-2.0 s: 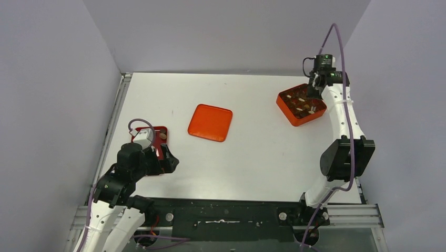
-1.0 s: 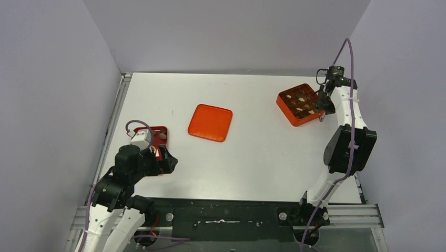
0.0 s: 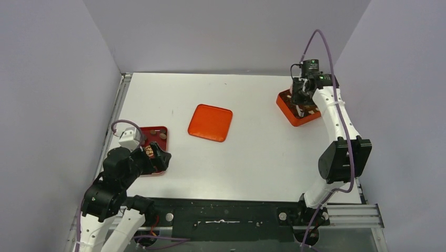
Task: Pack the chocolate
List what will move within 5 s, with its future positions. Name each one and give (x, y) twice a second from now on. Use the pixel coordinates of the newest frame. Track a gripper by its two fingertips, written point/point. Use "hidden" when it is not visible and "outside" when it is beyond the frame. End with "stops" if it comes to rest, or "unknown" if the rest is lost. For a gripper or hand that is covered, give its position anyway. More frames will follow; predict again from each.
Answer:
pink-tipped metal tongs: (296, 101) (245, 111) (194, 122) (179, 131) (173, 138) (172, 140) (173, 141) (173, 142) (173, 143) (171, 149) (169, 155)
robot's left gripper: (150, 156)/(170, 154) (131, 151)/(152, 147) (115, 151)/(137, 148) (106, 155)/(130, 151) stops
robot's right gripper: (295, 104)/(301, 104) (242, 108)/(248, 106) (194, 125)/(199, 122) (178, 140)/(182, 136) (173, 143)/(177, 139) (170, 147)/(174, 142) (171, 147)/(175, 142) (172, 146)/(176, 141) (174, 148)/(178, 144) (174, 155)/(177, 151) (171, 161)/(174, 156)

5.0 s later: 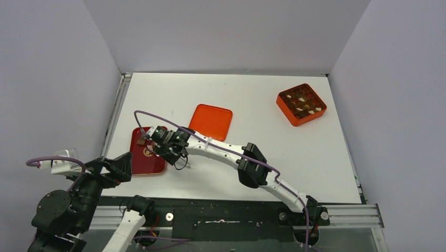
pink-tipped metal tongs: (169, 155) (170, 154) (178, 144) (203, 123) (253, 110) (299, 102) (311, 105) (316, 107) (315, 107) (311, 104) (283, 97)
robot's left gripper: (105, 156)/(129, 152) (105, 156)/(129, 153) (111, 156)/(134, 152) (136, 160)/(157, 156) (142, 163)/(163, 161) stops
robot's right gripper: (171, 161)/(175, 156) (173, 160)/(176, 157) (173, 150)/(175, 148) (204, 127)/(206, 125) (251, 109)/(254, 108) (299, 104)/(302, 104) (312, 111)/(315, 111) (314, 110)/(318, 111) (312, 113)/(317, 114) (311, 110)/(316, 110) (279, 100)/(284, 100)

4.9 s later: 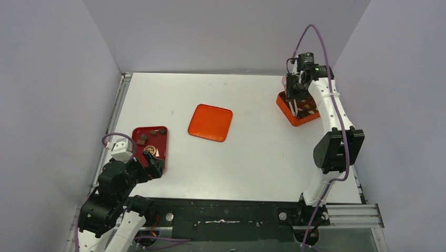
pink-tipped metal tongs: (290, 97) (242, 99) (211, 119) (197, 131) (191, 136) (181, 138) (170, 143) (162, 146) (159, 146) (162, 146) (165, 138)
square brown chocolate: (141, 142) (141, 142) (141, 142) hidden (141, 142) (141, 142) (141, 142) (141, 142) (140, 141) (140, 141) (145, 131)
robot's left gripper: (143, 163)/(163, 160) (144, 162)/(161, 157) (154, 131)/(169, 123) (161, 130)/(173, 121) (150, 135)/(165, 125) (101, 120)/(125, 108) (109, 119)/(131, 109) (109, 123)/(131, 115) (108, 123)/(130, 116) (108, 125)/(130, 117) (113, 128)/(135, 121)
robot's right gripper: (287, 101)/(292, 101) (242, 105)/(247, 103) (207, 130)/(211, 126) (195, 138)/(198, 133) (191, 136)/(194, 131) (180, 143)/(183, 138) (164, 147)/(167, 142) (161, 151)/(164, 146) (159, 150)/(161, 146) (161, 151)/(163, 148) (165, 144)/(167, 141)

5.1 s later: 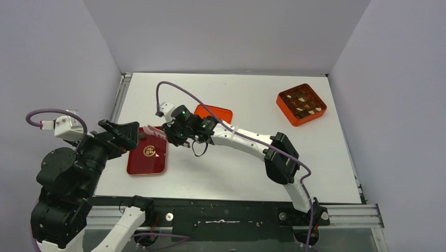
pink-tipped metal tongs: (166, 136) (202, 108) (255, 93) (292, 91) (313, 91) (314, 92) (314, 90) (296, 85) (251, 95) (199, 121) (166, 140)
square brown chocolate: (146, 129) (185, 98) (231, 81) hidden hidden hidden hidden hidden (309, 93) stops
robot's left gripper: (115, 130)/(137, 122) (139, 143)/(159, 138) (155, 152)/(174, 150) (153, 152)/(172, 151) (153, 153)/(172, 151) (152, 153)/(172, 152) (150, 149)/(170, 149) (144, 145)/(165, 143) (133, 146)/(155, 142) (120, 146)/(142, 142) (109, 150)/(131, 146)
robot's right gripper: (169, 140)/(171, 137) (203, 109)/(206, 108) (266, 94)/(269, 93) (304, 89)/(308, 89) (313, 96)/(316, 96) (312, 97)/(316, 97) (312, 95)/(317, 95) (300, 90)/(305, 91) (250, 97)/(255, 96) (190, 128)/(194, 125) (165, 144)/(168, 141)

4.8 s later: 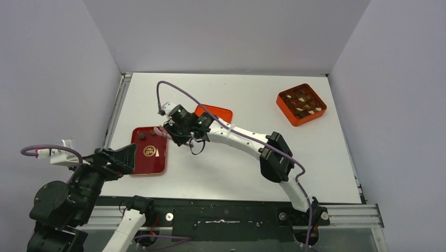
pink-tipped metal tongs: (174, 137) (160, 142) (158, 143) (156, 142) (159, 139) (161, 137) (191, 121) (241, 95) (284, 91) (302, 91) (306, 93)
round dark chocolate: (141, 136) (141, 136) (141, 136) (140, 134) (140, 130) (141, 126) (174, 108) (231, 80) hidden hidden hidden
robot's left gripper: (113, 148)/(134, 144) (106, 151)/(128, 147) (106, 151)/(128, 147) (106, 151)/(128, 146) (110, 150)/(132, 145) (113, 152)/(134, 147) (135, 156)/(156, 152) (156, 157)/(174, 154) stops
robot's right gripper: (175, 141)/(178, 137) (163, 144)/(166, 140) (160, 147)/(163, 142) (158, 147)/(161, 143) (159, 147)/(161, 144) (161, 145)/(163, 142) (185, 128)/(188, 125) (240, 100)/(244, 99) (283, 94)/(287, 94) (301, 95)/(304, 95) (305, 94)/(308, 94)

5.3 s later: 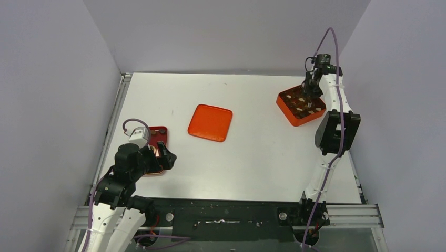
pink-tipped metal tongs: (307, 94) (307, 95) (304, 95) (281, 101) (249, 126) (223, 147) (213, 166) stops
robot's left gripper: (157, 158)/(175, 156) (157, 158)/(176, 156) (156, 157)/(175, 156) (154, 158)/(173, 156) (151, 158)/(170, 155) (136, 149)/(154, 144) (137, 148)/(154, 143) (139, 151)/(157, 148) (139, 156)/(160, 153) (147, 152)/(166, 156) (154, 152)/(173, 160)
robot's right gripper: (305, 96)/(309, 97) (304, 97)/(309, 97) (305, 96)/(310, 96) (279, 104)/(284, 104) (247, 130)/(251, 128) (224, 154)/(227, 150) (218, 173)/(220, 165) (215, 163)/(219, 156) (209, 143)/(213, 138) (212, 142)/(215, 136) (213, 143)/(214, 142)

